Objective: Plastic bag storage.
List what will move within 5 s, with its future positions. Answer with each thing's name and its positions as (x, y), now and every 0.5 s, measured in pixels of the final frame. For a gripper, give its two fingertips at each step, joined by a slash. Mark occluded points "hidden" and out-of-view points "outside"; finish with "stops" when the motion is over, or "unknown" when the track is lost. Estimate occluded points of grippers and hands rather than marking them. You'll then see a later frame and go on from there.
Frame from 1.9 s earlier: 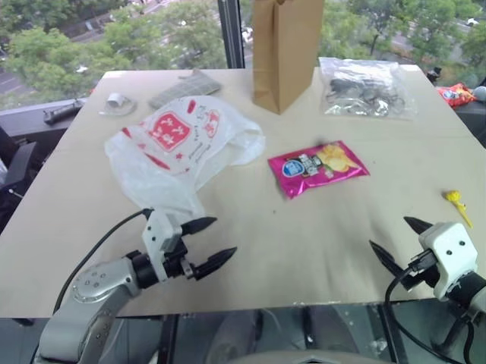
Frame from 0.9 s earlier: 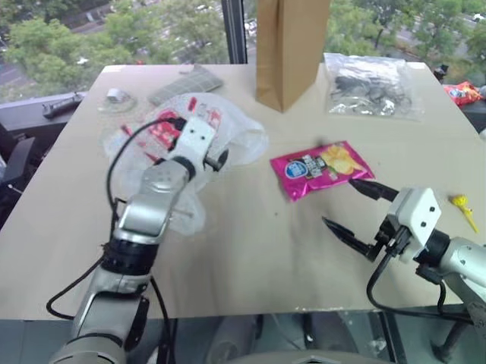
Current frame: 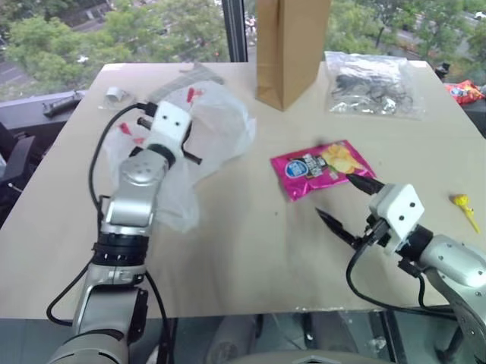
white plastic bag with red print: (181, 148) (190, 148) (201, 150) (222, 147) (235, 138) (226, 140) (226, 146) (226, 149) stops
pink chip packet: (320, 168) (317, 167) (312, 169) (296, 172) (260, 167) (246, 165) (249, 158) (245, 162) (239, 170) (234, 164) (240, 157)
yellow lollipop: (465, 209) (460, 205) (458, 204) (455, 201) (454, 200) (448, 195) (446, 194) (445, 193) (444, 192) stops
left gripper: (185, 121)/(189, 124) (202, 98)/(203, 102) (212, 104)/(213, 108) (245, 106)/(245, 110) (260, 104)/(260, 107) (245, 124)/(245, 127) (257, 139)/(257, 142) (256, 137)/(256, 140) (253, 130)/(253, 133) (255, 127)/(255, 130) (258, 131)/(258, 134)
right gripper: (315, 207)/(345, 174) (323, 198)/(340, 165) (325, 176)/(329, 166) (318, 166)/(317, 161) (280, 159)/(279, 156) (268, 154)/(267, 151) (271, 150)/(270, 147) (268, 154)/(267, 151) (263, 161)/(262, 158) (261, 157)/(260, 154) (263, 156)/(262, 153)

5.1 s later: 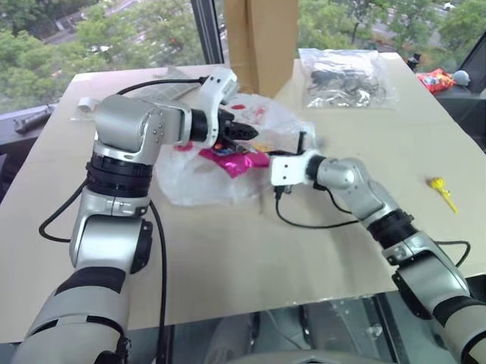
white plastic bag with red print: (229, 150) (222, 155) (224, 155) (231, 158) (236, 158) (240, 158) (235, 157) (235, 156) (228, 156) stops
pink chip packet: (241, 155) (252, 156) (228, 152) (238, 154) (251, 154) (264, 154) (258, 155) (258, 154) (252, 158) (250, 158) (255, 160)
yellow lollipop: (441, 190) (440, 190) (440, 190) (443, 191) (447, 193) (451, 196) (415, 183) (292, 144) hidden hidden hidden
left gripper: (258, 132)/(258, 135) (252, 130)/(252, 133) (288, 149)/(288, 152) (286, 133)/(286, 136) (278, 111)/(278, 114) (269, 96)/(269, 99) (259, 92)/(259, 95) (259, 91)/(259, 94) (251, 93)/(251, 96) (252, 105)/(252, 108) (251, 160)/(257, 174)
right gripper: (264, 155)/(263, 152) (277, 149)/(276, 146) (234, 152)/(234, 149) (292, 168)/(301, 162) (366, 186)/(386, 175) (425, 199)/(454, 187) (402, 188)/(410, 182) (289, 149)/(291, 145) (226, 149)/(230, 144) (277, 140)/(299, 120) (292, 134)/(306, 121)

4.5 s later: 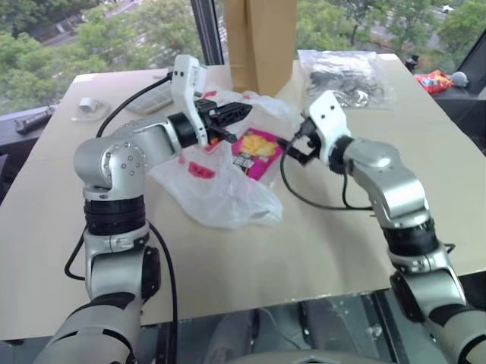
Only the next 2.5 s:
white plastic bag with red print: (226, 159) (229, 158) (232, 156) (236, 150) (275, 115) (307, 82)
pink chip packet: (250, 158) (255, 160) (260, 163) (263, 162) (274, 143) (298, 120)
left gripper: (252, 105)/(252, 108) (251, 160)/(257, 174) (250, 215)/(261, 240) (275, 218)/(292, 239) (252, 80)/(258, 87) (240, 15)/(242, 19)
right gripper: (277, 140)/(299, 120) (292, 134)/(306, 121) (308, 128)/(314, 122) (317, 128)/(320, 124) (358, 72)/(361, 68) (405, 19)/(408, 15)

